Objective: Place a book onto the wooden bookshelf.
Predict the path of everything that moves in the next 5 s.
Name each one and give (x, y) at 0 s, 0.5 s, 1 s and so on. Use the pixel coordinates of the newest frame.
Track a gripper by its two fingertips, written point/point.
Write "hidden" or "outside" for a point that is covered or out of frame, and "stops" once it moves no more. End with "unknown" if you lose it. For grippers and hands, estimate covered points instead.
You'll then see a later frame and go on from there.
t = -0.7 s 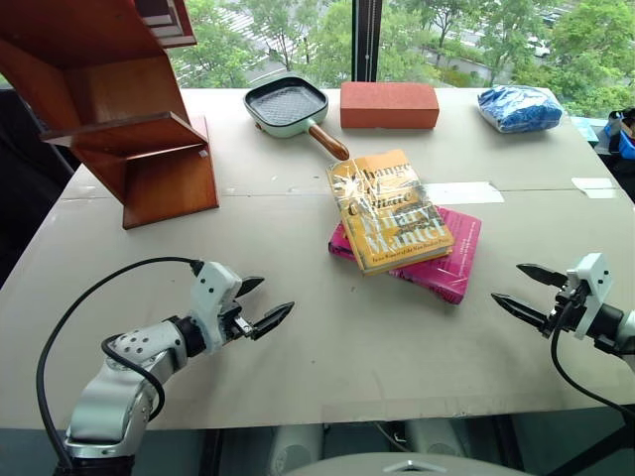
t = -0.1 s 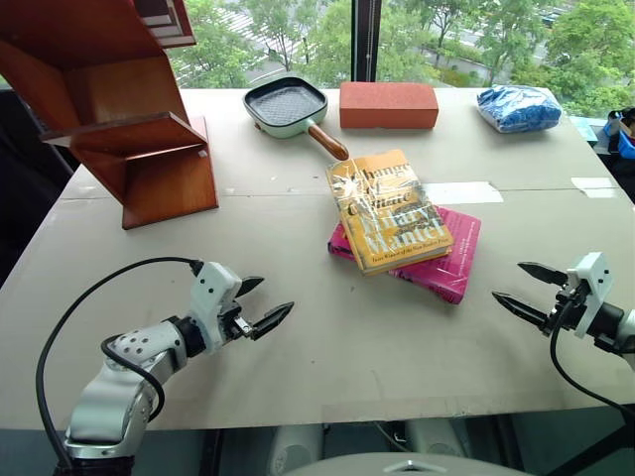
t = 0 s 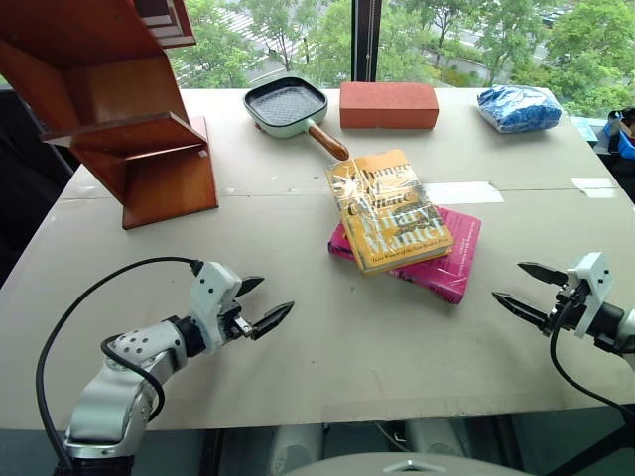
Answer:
yellow paperback book: (389, 210) (389, 210) (388, 210) (377, 213) (358, 223) (353, 231) (359, 231) (363, 231) (366, 231) (354, 185) (293, 77)
left gripper: (265, 279)/(295, 302) (259, 249)/(288, 278) (252, 223)/(281, 257) (245, 218)/(278, 253) (248, 223)/(281, 258) (261, 235)/(293, 268) (313, 267)/(345, 287) (335, 262)/(350, 278) (358, 257)/(355, 270) (346, 223)/(344, 235) (254, 105)/(263, 118)
right gripper: (517, 264)/(491, 292) (471, 213)/(458, 227) (429, 170)/(427, 174) (403, 169)/(401, 174) (381, 177)/(379, 181) (384, 176)/(382, 180) (439, 151)/(429, 167) (477, 217)/(458, 247) (515, 284)/(488, 327) (510, 262)/(482, 307) (490, 206)/(464, 250)

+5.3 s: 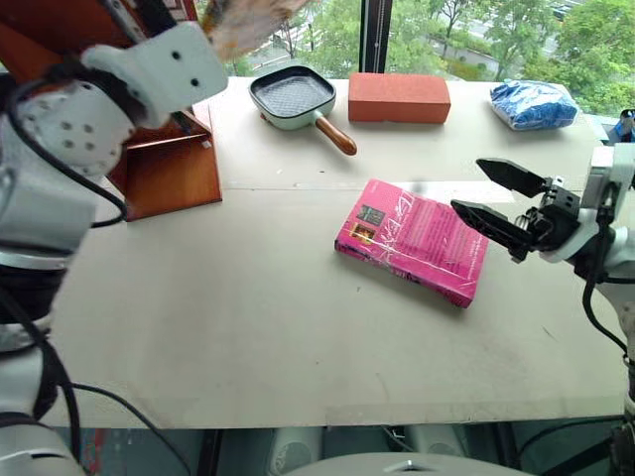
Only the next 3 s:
yellow paperback book: (233, 10) (183, 29) (151, 62) (130, 87) (117, 98) stops
left gripper: (139, 0)/(164, 12) (113, 26)/(130, 39) (102, 59)/(109, 83) (89, 77)/(96, 102) (43, 73)/(79, 117) (93, 108)/(138, 154) (220, 211)/(262, 236)
right gripper: (475, 161)/(450, 201) (449, 136)/(421, 178) (427, 117)/(394, 159) (426, 121)/(392, 161) (423, 120)/(390, 161) (434, 158)/(403, 195) (451, 213)/(424, 246)

